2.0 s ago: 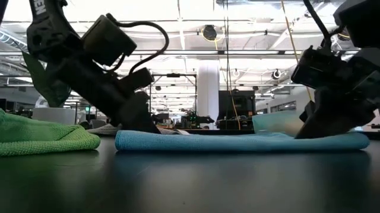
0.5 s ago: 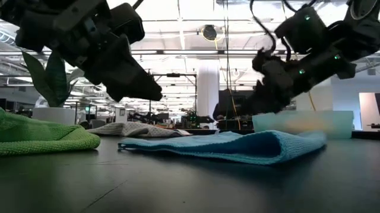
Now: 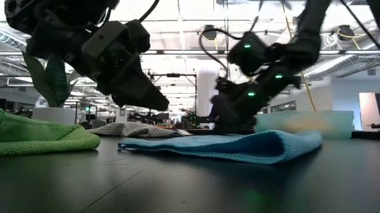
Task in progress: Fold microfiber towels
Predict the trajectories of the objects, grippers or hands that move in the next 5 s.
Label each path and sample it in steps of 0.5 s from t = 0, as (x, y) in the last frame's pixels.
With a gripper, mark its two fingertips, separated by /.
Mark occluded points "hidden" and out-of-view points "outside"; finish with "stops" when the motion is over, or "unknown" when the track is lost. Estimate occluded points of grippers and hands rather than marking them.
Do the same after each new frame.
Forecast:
blue microfiber towel: (236, 147) (231, 147) (221, 146) (233, 147) (237, 147) (249, 152) stops
left gripper: (166, 110)/(169, 104) (169, 100)/(172, 92) (173, 89)/(176, 80) (175, 99)/(179, 91) (187, 127)/(190, 124) (185, 128)/(189, 123) (191, 119)/(195, 114) (191, 114)/(194, 109) (192, 109)/(195, 104) (192, 108)/(195, 103) (186, 99)/(189, 95)
right gripper: (213, 134)/(211, 131) (199, 133)/(197, 130) (210, 136)/(208, 134) (201, 125)/(199, 121) (254, 137)/(251, 134) (262, 129)/(260, 125) (269, 135)/(267, 132) (264, 132)/(261, 128) (262, 131)/(259, 127) (262, 131)/(259, 127) (256, 128)/(253, 124)

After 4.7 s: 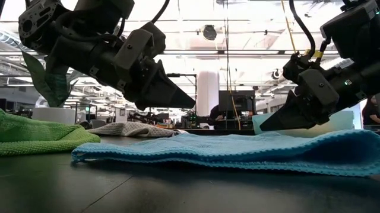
blue microfiber towel: (248, 152) (248, 152) (248, 152) (220, 151) (189, 150) (178, 155) (214, 148) (198, 146) (203, 149) (209, 150) (225, 151)
left gripper: (192, 108)/(195, 103) (181, 94)/(185, 89) (170, 80)/(174, 76) (166, 85)/(170, 80) (162, 89)/(165, 84) (152, 67)/(156, 61) (153, 62)/(157, 57) (155, 64)/(159, 58) (160, 65)/(163, 60) (174, 109)/(178, 104) (189, 97)/(193, 92)
right gripper: (262, 131)/(259, 127) (252, 126)/(249, 122) (241, 122)/(238, 117) (230, 132)/(227, 128) (221, 142)/(218, 139) (226, 140)/(223, 137) (234, 141)/(231, 138) (225, 141)/(222, 138) (228, 122)/(225, 118) (267, 132)/(264, 129) (282, 138)/(278, 133)

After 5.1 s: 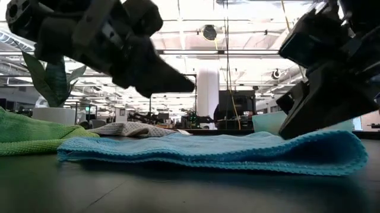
blue microfiber towel: (229, 151) (229, 151) (236, 155) (236, 155) (236, 155) (236, 156) (229, 156) (221, 157) (215, 157) stops
left gripper: (192, 92)/(195, 86) (194, 135)/(197, 131) (189, 132)/(192, 128) (191, 130)/(194, 125) (183, 142)/(187, 139) (180, 142)/(185, 139) (186, 127)/(189, 121) (185, 127)/(188, 122) (182, 121)/(185, 117) (170, 95)/(175, 88) (64, 87)/(87, 68)
right gripper: (284, 139)/(279, 133) (284, 139)/(279, 133) (291, 144)/(286, 140) (274, 136)/(270, 130) (298, 126)/(289, 115) (379, 175)/(375, 163) (247, 107)/(244, 102) (243, 109)/(240, 104) (244, 112)/(241, 106) (267, 113)/(262, 105) (266, 109)/(260, 101)

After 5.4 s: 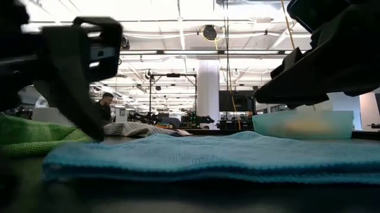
blue microfiber towel: (215, 159) (236, 154) (224, 109) (226, 108) (226, 111) (228, 116) (228, 115) (229, 113) (228, 105) (221, 76) (223, 75)
left gripper: (12, 192)/(101, 140) (127, 165)/(132, 139) (153, 76)/(155, 65) (167, 72)/(169, 63) (173, 77)/(175, 68) (172, 82)/(174, 73) (167, 82)/(169, 73) (161, 81)/(163, 72) (149, 78)/(151, 68) (115, 64)/(119, 53) (113, 56)/(116, 45)
right gripper: (259, 102)/(254, 95) outside outside (379, 130)/(335, 92) (379, 144)/(337, 109) (379, 154)/(347, 121) (379, 138)/(359, 114) (379, 122)/(371, 106) (376, 89)/(375, 80) (363, 7)/(356, 0) (369, 10)/(362, 2)

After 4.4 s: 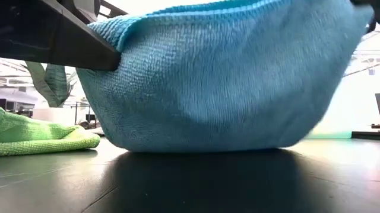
blue microfiber towel: (221, 76) (222, 75) (217, 79) (202, 100) (196, 121) (205, 126) (215, 131) (221, 133) (221, 131) (199, 118) (195, 123)
left gripper: (116, 66)/(119, 55) (113, 58)/(117, 47) (68, 39)/(75, 26) (60, 46)/(67, 35) (148, 92)/(151, 86) (154, 103)/(162, 96) (160, 114)/(173, 105) (163, 126)/(175, 116) (155, 121)/(161, 113) (136, 82)/(140, 77) (141, 91)/(145, 88)
right gripper: (362, 6)/(355, 0) (368, 10)/(361, 2) (371, 12)/(365, 3) outside (261, 93)/(258, 89) (272, 95)/(268, 90) (283, 97)/(278, 91) (291, 98)/(285, 92) (293, 96)/(287, 90) (274, 76)/(269, 70) (263, 91)/(258, 87)

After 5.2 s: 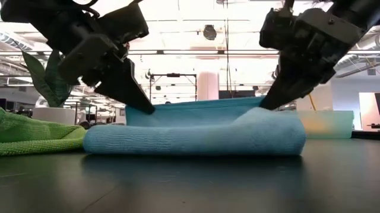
blue microfiber towel: (202, 131) (191, 135) (192, 137) (193, 139) (200, 141) (212, 141) (216, 141) (216, 142) (224, 142) (238, 142) (242, 142)
left gripper: (151, 112)/(154, 109) (146, 115)/(150, 111) (148, 122)/(151, 119) (149, 129)/(152, 127) (154, 132)/(157, 131) (162, 133)/(164, 131) (162, 133)/(165, 131) (175, 129)/(178, 126) (188, 123)/(191, 119) (176, 128)/(180, 124) (182, 119)/(186, 116)
right gripper: (264, 111)/(259, 106) (258, 117)/(255, 114) (257, 113)/(253, 109) (256, 109)/(252, 104) (260, 106)/(257, 101) (269, 104)/(266, 100) (273, 124)/(270, 121) (264, 131)/(261, 128) (261, 126)/(257, 122) (259, 129)/(256, 125) (253, 114)/(250, 109)

